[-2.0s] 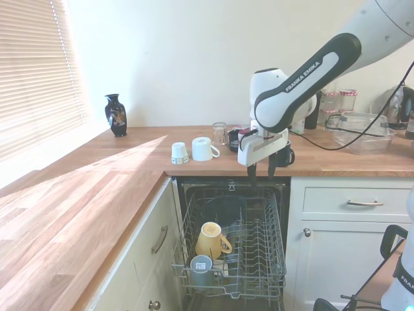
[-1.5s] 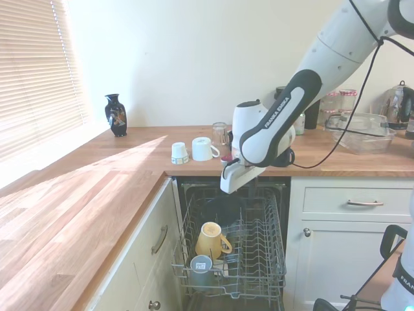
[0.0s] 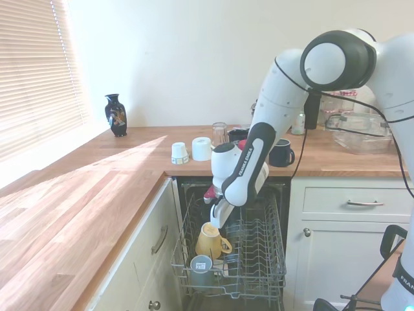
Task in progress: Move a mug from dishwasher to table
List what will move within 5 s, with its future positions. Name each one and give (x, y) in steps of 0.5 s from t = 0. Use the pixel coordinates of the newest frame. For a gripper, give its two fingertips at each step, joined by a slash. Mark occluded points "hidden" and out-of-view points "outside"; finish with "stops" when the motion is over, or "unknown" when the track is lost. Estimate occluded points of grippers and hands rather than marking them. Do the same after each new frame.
yellow mug: (212, 240) (211, 240) (211, 240) (210, 240) (210, 240) (208, 238) (208, 237) (209, 236) (211, 231) (214, 223) (216, 212)
gripper: (231, 223)/(223, 238) (225, 232)/(217, 247) (221, 236)/(213, 250) (219, 238)/(211, 252) (219, 240)/(211, 253) (221, 239)/(212, 252) (221, 242)/(216, 249) (220, 245)/(219, 247) (221, 246)/(220, 247) (227, 236)/(226, 238) (228, 223)/(227, 224)

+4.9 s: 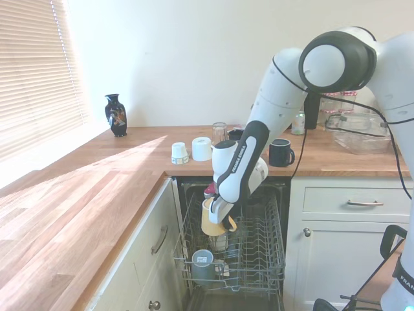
yellow mug: (216, 217) (217, 195) (218, 180) (228, 162) (232, 152) (232, 151) (230, 151) (229, 152) stops
gripper: (228, 226)/(227, 227) (229, 203)/(228, 204) (230, 191)/(228, 192) (238, 169)/(237, 170) (247, 161)/(245, 162) (242, 161)/(241, 162) (243, 158)/(242, 159) (240, 158)/(238, 159) (236, 158)/(234, 159) stops

